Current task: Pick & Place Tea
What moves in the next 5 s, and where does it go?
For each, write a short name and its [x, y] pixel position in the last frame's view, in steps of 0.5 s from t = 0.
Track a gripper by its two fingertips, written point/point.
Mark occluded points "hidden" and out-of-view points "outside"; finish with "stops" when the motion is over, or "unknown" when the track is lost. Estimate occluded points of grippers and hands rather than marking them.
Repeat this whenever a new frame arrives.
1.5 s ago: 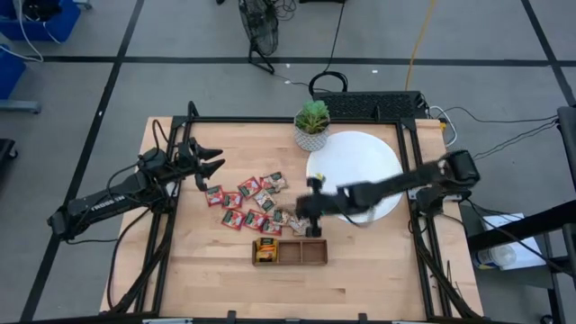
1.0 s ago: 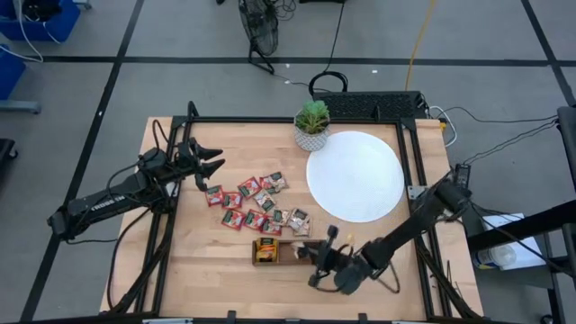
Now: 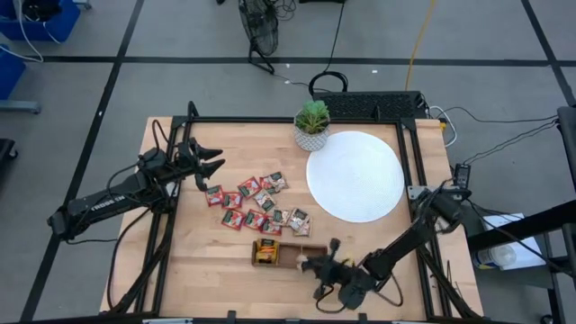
grey tea packet: [301, 262] [306, 267] [310, 272] [310, 276] [306, 274] [305, 257] [304, 246] [304, 242] [307, 245] stops
robot's right gripper: [301, 258]/[302, 258] [319, 287]/[319, 287] [299, 317]/[299, 317] [312, 284]/[312, 284] [312, 264]/[312, 263] [308, 247]/[308, 246] [305, 240]/[306, 239] [304, 236]/[307, 230] [306, 241]/[309, 233] [307, 247]/[311, 237] [301, 250]/[304, 241]

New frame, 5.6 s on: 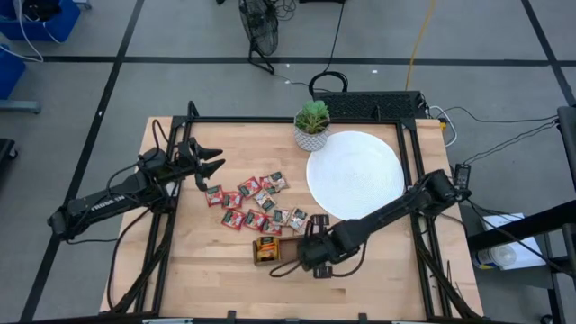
wooden three-compartment box: [290, 249] [290, 249] [295, 245] [299, 241] [299, 241] [299, 241] [301, 241] [301, 237] stops
grey tea packet: [311, 244] [311, 244] [317, 240] [321, 238] [321, 238] [321, 238] [323, 238] [325, 233] stops
grey tea packet: [301, 227] [301, 227] [303, 223] [304, 221] [304, 221] [304, 221] [304, 220] [304, 216] stops
robot's right gripper: [310, 247]/[310, 247] [310, 254]/[310, 254] [318, 251]/[318, 251] [316, 243]/[316, 243] [312, 233]/[312, 233] [311, 243]/[311, 243] [326, 248]/[326, 248] [322, 233]/[322, 233] [324, 224]/[324, 224] [319, 228]/[319, 228] [319, 233]/[319, 233]

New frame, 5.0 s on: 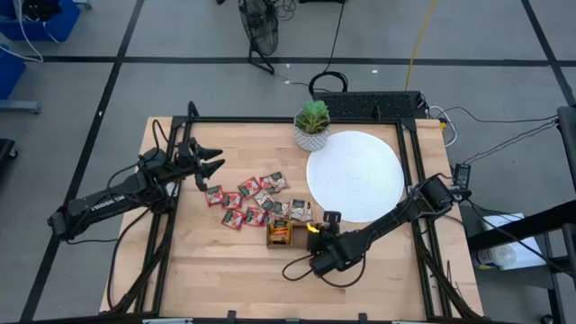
robot's right gripper: [319, 233]/[319, 233] [310, 232]/[310, 232] [302, 223]/[302, 223] [285, 209]/[285, 209] [295, 169]/[295, 169] [302, 196]/[304, 188] [302, 202]/[305, 193] [301, 205]/[303, 196] [300, 212]/[302, 204] [301, 208]/[302, 203] [302, 188]/[302, 188]

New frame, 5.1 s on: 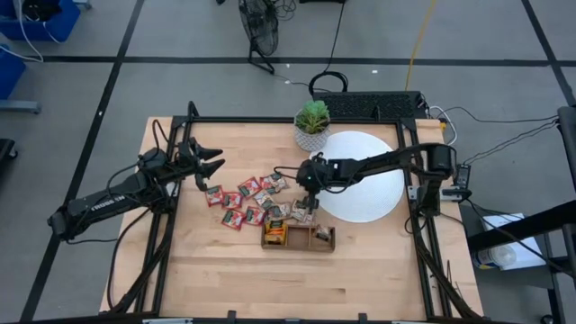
grey tea packet: [301, 211] [300, 204] [299, 198] [298, 193] hidden hidden hidden hidden hidden hidden [319, 216]
grey tea packet: [305, 217] [305, 212] [305, 208] [305, 204] hidden hidden hidden hidden [311, 197] hidden [311, 196]
robot's right gripper: [301, 186]/[301, 186] [299, 216]/[299, 216] [301, 195]/[301, 195] [298, 186]/[299, 182] [296, 202]/[299, 186] [299, 197]/[301, 188] [298, 191]/[298, 191] [292, 193]/[293, 181] [294, 193]/[295, 187] [298, 181]/[298, 181] [306, 219]/[306, 219]

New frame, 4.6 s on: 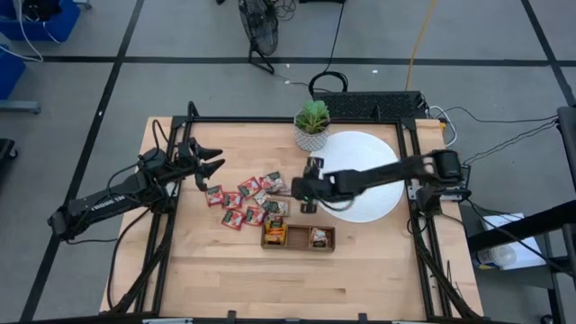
wooden three-compartment box: [298, 238] [298, 238] [299, 239] [301, 239] [301, 238] [301, 238] [302, 238] [303, 236] [306, 229] stops
grey tea packet: hidden [319, 216] [322, 231] hidden hidden hidden hidden hidden hidden hidden hidden
robot's right gripper: [299, 182]/[299, 182] [308, 226]/[308, 226] [313, 238]/[313, 238] [313, 245]/[315, 237] [313, 247]/[313, 246] [321, 245]/[321, 245] [320, 249]/[320, 249] [329, 246]/[329, 246] [327, 234]/[327, 234] [327, 232]/[327, 232] [319, 230]/[319, 230]

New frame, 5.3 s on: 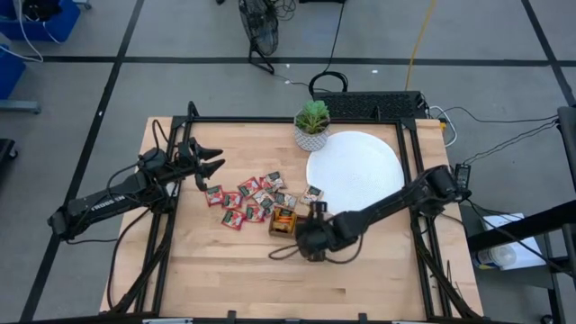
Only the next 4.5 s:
robot's right gripper: [304, 228]/[304, 228] [295, 230]/[295, 230] [294, 237]/[294, 237] [291, 236]/[291, 236] [304, 204]/[305, 198] [310, 199]/[314, 185] [311, 200]/[315, 189] [311, 194]/[311, 194] [306, 193]/[306, 192] [305, 194]/[305, 192]

